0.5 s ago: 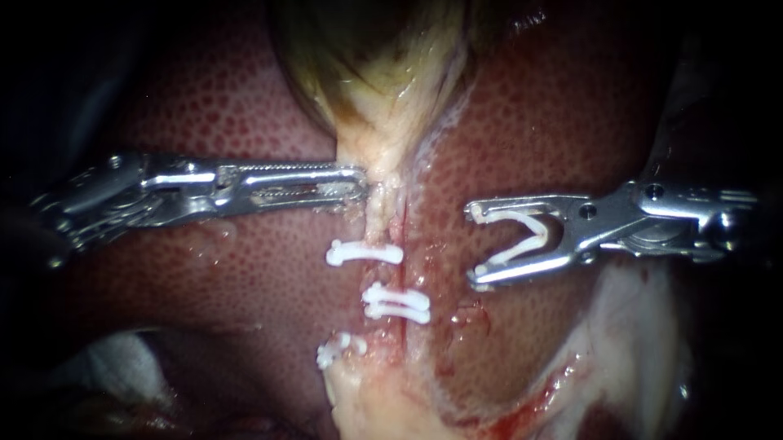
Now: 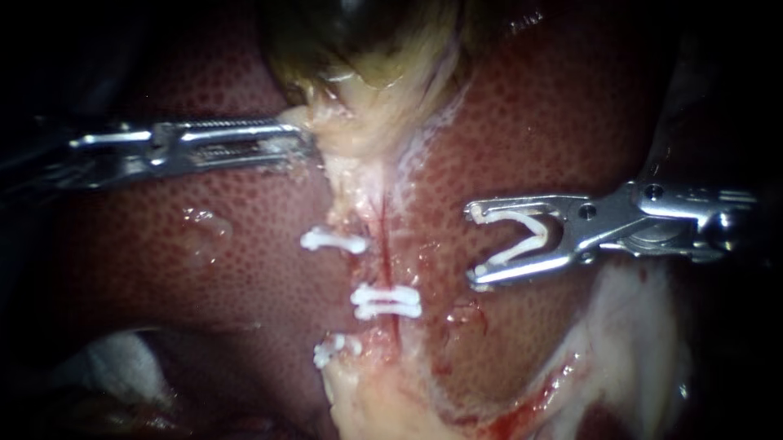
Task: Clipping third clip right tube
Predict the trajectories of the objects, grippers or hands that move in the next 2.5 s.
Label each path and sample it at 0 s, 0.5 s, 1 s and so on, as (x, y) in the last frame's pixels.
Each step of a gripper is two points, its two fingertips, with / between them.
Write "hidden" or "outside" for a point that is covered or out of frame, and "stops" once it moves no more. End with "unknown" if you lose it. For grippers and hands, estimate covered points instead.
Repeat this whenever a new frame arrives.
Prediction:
white surgical clip: (514, 241) (503, 242) (447, 257) (392, 273) (368, 269) (366, 259)
green gallbladder with clipped ducts: (366, 76) (351, 76) stops
left gripper: (307, 127)/(314, 147) (270, 120)/(276, 138) stops
right gripper: (467, 208)/(471, 284) (458, 210)/(461, 286) (405, 231)/(406, 299) (352, 251)/(350, 312) (330, 252)/(326, 303) (330, 246)/(324, 288)

